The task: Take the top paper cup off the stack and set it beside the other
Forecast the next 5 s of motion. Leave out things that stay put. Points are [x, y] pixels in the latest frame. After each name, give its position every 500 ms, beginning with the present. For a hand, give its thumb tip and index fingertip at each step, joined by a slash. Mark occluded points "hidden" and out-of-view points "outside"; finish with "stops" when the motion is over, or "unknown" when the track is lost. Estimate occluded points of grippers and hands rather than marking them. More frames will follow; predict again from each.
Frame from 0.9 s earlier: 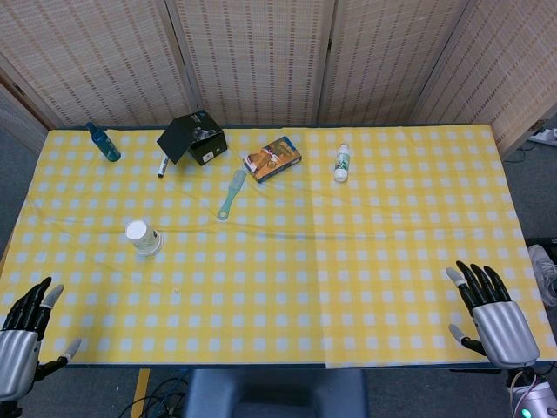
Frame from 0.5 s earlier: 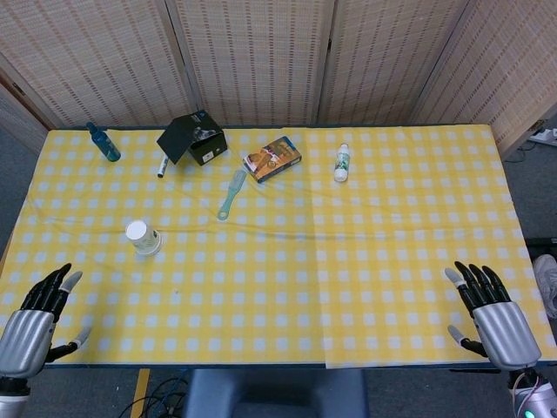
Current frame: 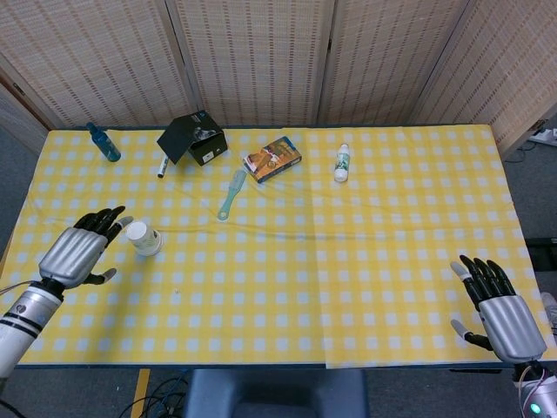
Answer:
white paper cup: [143, 237] [143, 237] [143, 237] [143, 237] [143, 237] [143, 237] [143, 237] [142, 237] [138, 233] [120, 228] [98, 229]
left robot hand: [114, 270]/[131, 218] [124, 246]/[149, 201] [126, 246]/[148, 207] [129, 246]/[149, 210] [125, 246]/[145, 213] [127, 244]/[144, 216] [130, 243]/[145, 217] [131, 242]/[144, 218] [126, 239]/[139, 215] [106, 237]/[119, 211] [85, 238]/[95, 211]
right robot hand: [453, 321]/[452, 263] [441, 322]/[435, 264] [441, 324]/[434, 266] [441, 325]/[434, 267] [439, 326]/[432, 268] [439, 326]/[431, 268] [440, 325]/[433, 267] [440, 325]/[433, 266] [440, 327]/[432, 269] [438, 331]/[429, 273] [434, 333]/[426, 276]

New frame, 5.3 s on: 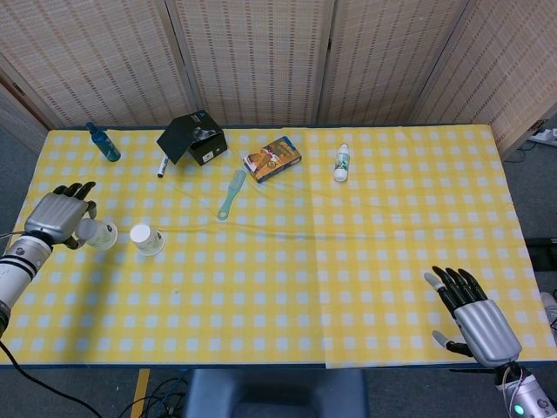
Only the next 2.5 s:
white paper cup: [97, 233] [110, 242] [113, 239] stops
left robot hand: [84, 241]/[93, 216] [97, 248]/[108, 224] [101, 245]/[111, 220] [103, 243]/[116, 212] [89, 246]/[104, 196] [65, 268]/[60, 208]

